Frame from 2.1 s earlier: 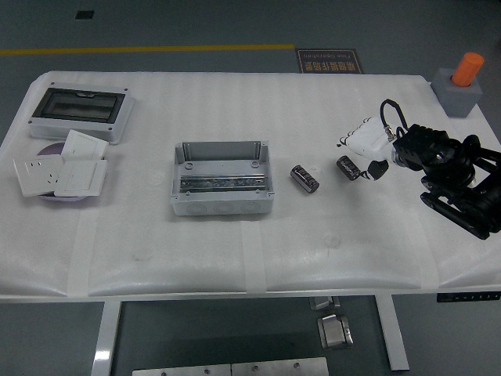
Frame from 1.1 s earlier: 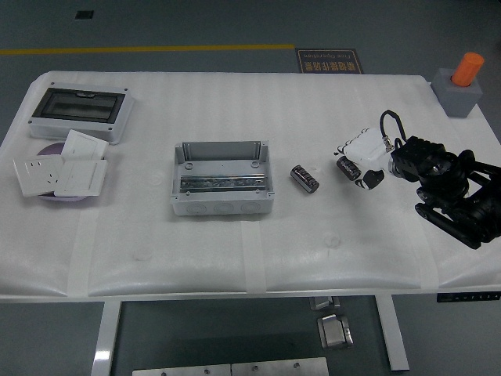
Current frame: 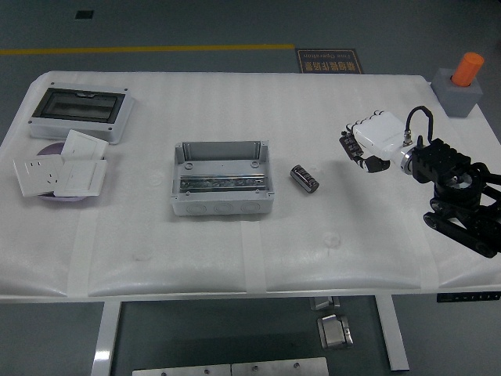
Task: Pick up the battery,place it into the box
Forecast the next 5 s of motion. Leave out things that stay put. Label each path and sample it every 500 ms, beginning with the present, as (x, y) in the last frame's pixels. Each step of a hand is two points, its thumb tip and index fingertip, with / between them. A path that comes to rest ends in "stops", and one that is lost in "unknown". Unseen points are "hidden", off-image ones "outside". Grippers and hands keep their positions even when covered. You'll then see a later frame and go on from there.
black cylindrical battery: (352, 146) (269, 106) (230, 149) (219, 176) (196, 194) stops
white five-fingered robot hand: (355, 158)/(343, 134) (272, 121)/(264, 86) (234, 163)/(226, 126) (236, 177)/(230, 126) (273, 173)/(264, 113) (307, 186)/(279, 145) (310, 180)/(286, 146) (314, 185)/(292, 155) (316, 188)/(294, 162) stops

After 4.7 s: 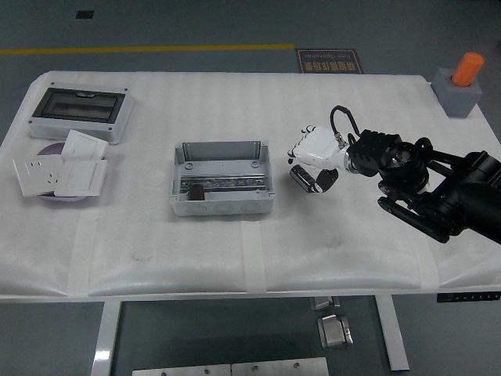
black cylindrical battery: (303, 179) (304, 179) (305, 180) (305, 180) (302, 176) (308, 167) (296, 174) stops
white five-fingered robot hand: (312, 187)/(290, 161) (314, 190)/(293, 165) (314, 192)/(293, 168) (313, 192)/(292, 168) (309, 188)/(294, 165) (315, 172)/(303, 157) (311, 170)/(306, 165) (319, 186)/(297, 146) (309, 189)/(287, 140) (304, 189)/(285, 139) (302, 194)/(287, 148)

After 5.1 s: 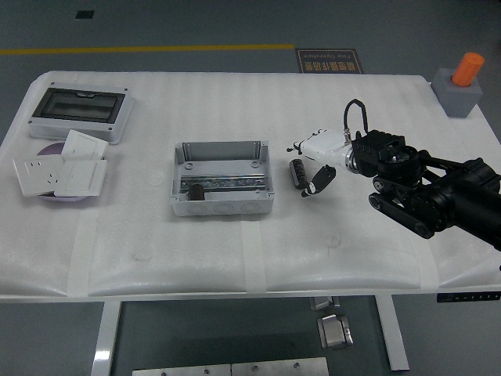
black cylindrical battery: (196, 194) (196, 194) (196, 194) (196, 194) (196, 194) (196, 194) (196, 194) (199, 194) (213, 194) (218, 193) (218, 193)
black cylindrical battery: (298, 174) (298, 174) (298, 174) (298, 176) (294, 165) (263, 149) (231, 156) (232, 168) (232, 184) (233, 190) (233, 190)
white five-fingered robot hand: (302, 195)/(287, 150) (302, 195)/(291, 154) (301, 193)/(294, 156) (299, 192)/(294, 160) (295, 181)/(290, 150) (265, 167)/(260, 130) (231, 175)/(227, 131) (239, 169)/(243, 110) (301, 132)/(322, 75) (371, 93)/(398, 54) (430, 70)/(453, 48)

